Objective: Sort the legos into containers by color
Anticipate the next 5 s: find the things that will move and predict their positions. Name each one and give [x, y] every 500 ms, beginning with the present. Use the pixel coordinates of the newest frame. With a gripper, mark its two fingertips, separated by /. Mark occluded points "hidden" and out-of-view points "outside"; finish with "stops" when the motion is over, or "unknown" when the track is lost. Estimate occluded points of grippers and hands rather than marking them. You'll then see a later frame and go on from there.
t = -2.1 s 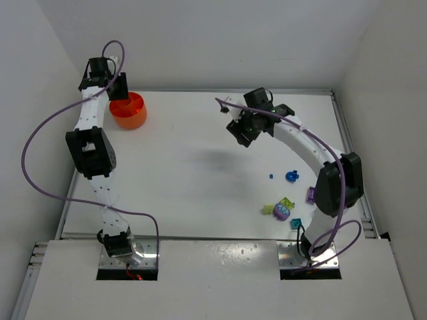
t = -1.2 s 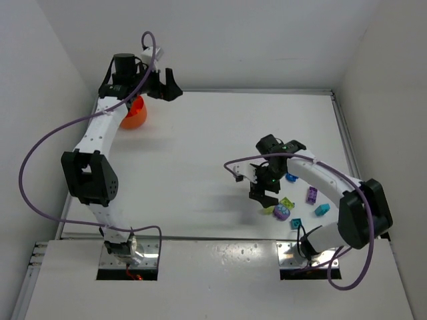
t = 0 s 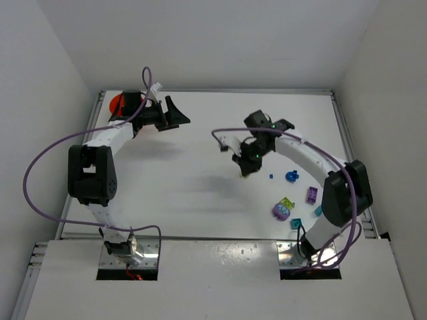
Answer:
lime green lego brick: [244, 173] [226, 153] [216, 137] [217, 137] [216, 140] [209, 134] [202, 126] hidden hidden hidden hidden
robot's left gripper: [178, 125]/[189, 120] [192, 128]/[196, 127] [199, 133]/[202, 142] [203, 134]/[210, 151] [207, 131]/[213, 149] [213, 137]/[216, 144] [179, 104]/[183, 111] [143, 98]/[147, 104] [117, 89]/[122, 94] [117, 95]/[122, 101] [119, 101]/[124, 106]
robot's right gripper: [243, 173]/[244, 172] [209, 131]/[210, 130] [218, 133]/[218, 134] [218, 133]/[218, 134] [218, 138]/[218, 138] [217, 137]/[217, 138] [237, 128]/[241, 135] [250, 136]/[262, 133] [252, 142]/[265, 139] stops

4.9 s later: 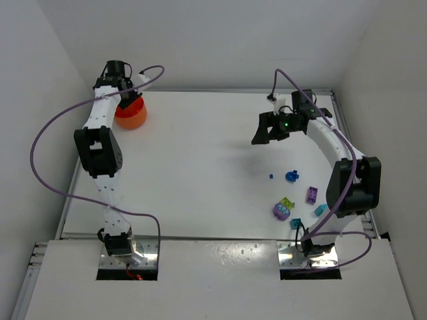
lime green curved lego: [287, 203] [287, 203] [287, 203] [287, 203] [287, 203] [287, 203] [287, 203] [287, 203] [288, 203] [279, 189] [253, 146]
robot's left gripper: [119, 100]/[124, 106] [119, 100]/[124, 105] [116, 93]/[129, 104] [115, 64]/[136, 75] [171, 97]/[186, 109] [170, 94]/[187, 106] [170, 97]/[187, 109] [170, 99]/[187, 110] [170, 100]/[187, 112] [177, 115]/[191, 123] [203, 130]/[209, 137]
robot's right gripper: [253, 142]/[266, 139] [252, 143]/[265, 139] [253, 143]/[265, 139] [263, 156]/[273, 150] [285, 201]/[291, 195] [289, 205]/[294, 199] [288, 208]/[293, 202] [287, 204]/[291, 200] [288, 208]/[291, 205] [283, 195]/[285, 193] [252, 149]/[253, 148]

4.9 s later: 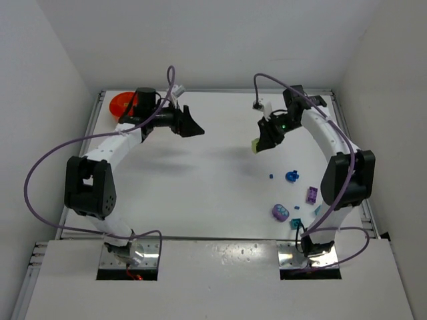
lime green curved lego: [256, 145] [240, 151] [230, 153] [227, 150] [208, 132] [177, 105] [151, 88] [131, 92] [123, 95] [124, 100] [127, 104]
robot's left gripper: [196, 125]/[204, 131] [222, 133]/[222, 145] [229, 136]/[225, 151] [228, 139]/[225, 150] [227, 143]/[226, 148] [201, 116]/[203, 120] [134, 70]/[141, 70] [120, 87]/[127, 86] [116, 89]/[123, 88] [110, 91]/[130, 89] [121, 64]/[141, 64]
robot's right gripper: [258, 149]/[259, 148] [239, 158]/[239, 156] [231, 156]/[231, 154] [229, 154]/[229, 152] [228, 153]/[228, 148] [248, 168]/[250, 157] [274, 167]/[284, 153] [275, 160]/[290, 147] [274, 159]/[290, 146] [275, 160]/[291, 147] [285, 189]/[289, 179]

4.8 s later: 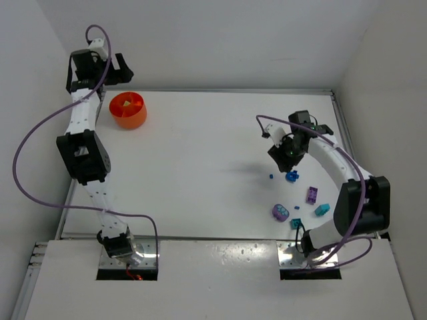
rounded purple lego with teal print: [280, 213] [280, 213] [280, 213] [276, 203] [259, 173] [224, 122] [219, 108] [218, 112] [216, 111] [200, 111] [171, 110]
robot's left gripper: [113, 74]/[132, 73] [147, 73]/[167, 76] [143, 82]/[164, 84] [142, 86]/[163, 87] [150, 100]/[170, 102] [180, 114]/[195, 119] [204, 126]/[216, 130] [207, 114]/[218, 117] [207, 114]/[219, 116] [212, 112]/[217, 113] [178, 116]/[183, 119]
robot's right gripper: [281, 170]/[287, 162] [281, 208]/[286, 194] [279, 216]/[288, 202] [281, 214]/[285, 208] [254, 170]/[259, 166] [221, 119]/[226, 122] [216, 105]/[221, 109] [215, 110]/[220, 115] [213, 111]/[217, 115] [214, 110]/[217, 114] [237, 96]/[251, 101]

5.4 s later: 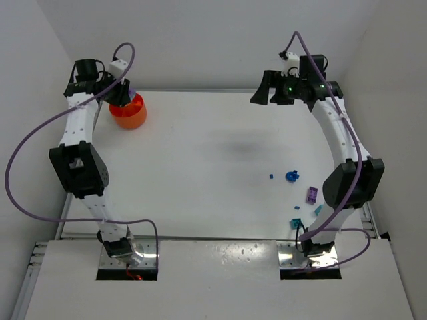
rounded purple lego with teal print: [129, 95] [132, 103] [133, 107] [133, 108] [133, 110] hidden hidden hidden hidden hidden hidden
purple rectangular lego brick: [312, 195] [312, 195] [312, 195] [312, 195] [312, 195] [312, 195] [312, 195] [312, 195] [313, 195] [311, 191] [293, 155]
robot's left gripper: [124, 97]/[130, 100] [127, 108]/[132, 112] [126, 108]/[131, 112] [126, 108]/[132, 111] [123, 101]/[134, 107] [168, 89]/[179, 103] [187, 118]/[201, 127] [177, 109]/[195, 115] [176, 106]/[194, 111] [175, 106]/[194, 110] [185, 112]/[200, 119]
robot's right gripper: [253, 100]/[270, 100] [253, 103]/[271, 102] [253, 103]/[270, 103] [252, 105]/[268, 105] [251, 106]/[268, 106] [280, 157]/[295, 149] [302, 201]/[322, 194] [306, 202]/[320, 201] [308, 193]/[317, 193] [310, 189]/[316, 189] [292, 147]/[297, 149]

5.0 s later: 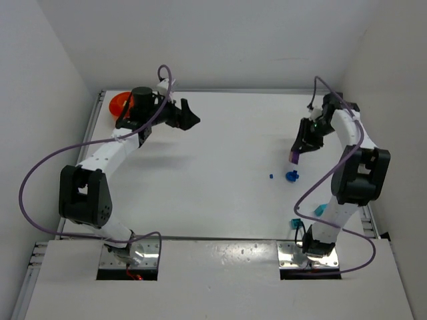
purple rectangular lego brick: [294, 156] [267, 138] [265, 133] [265, 131] [266, 134] [254, 136] [156, 99] [135, 107] [131, 108] stops
robot's left gripper: [184, 112]/[199, 119] [230, 128]/[240, 138] [254, 131]/[265, 139] [253, 133]/[265, 139] [258, 134]/[264, 138] [254, 136]/[257, 138] [151, 98]/[155, 101] [129, 110]/[133, 112] [125, 108]/[129, 110] stops
robot's right gripper: [294, 150]/[299, 152] [271, 134]/[274, 139] [268, 127]/[269, 132] [268, 126]/[270, 131] [267, 132]/[269, 138] [263, 122]/[270, 141] [272, 105]/[285, 118] [271, 110]/[285, 121] stops

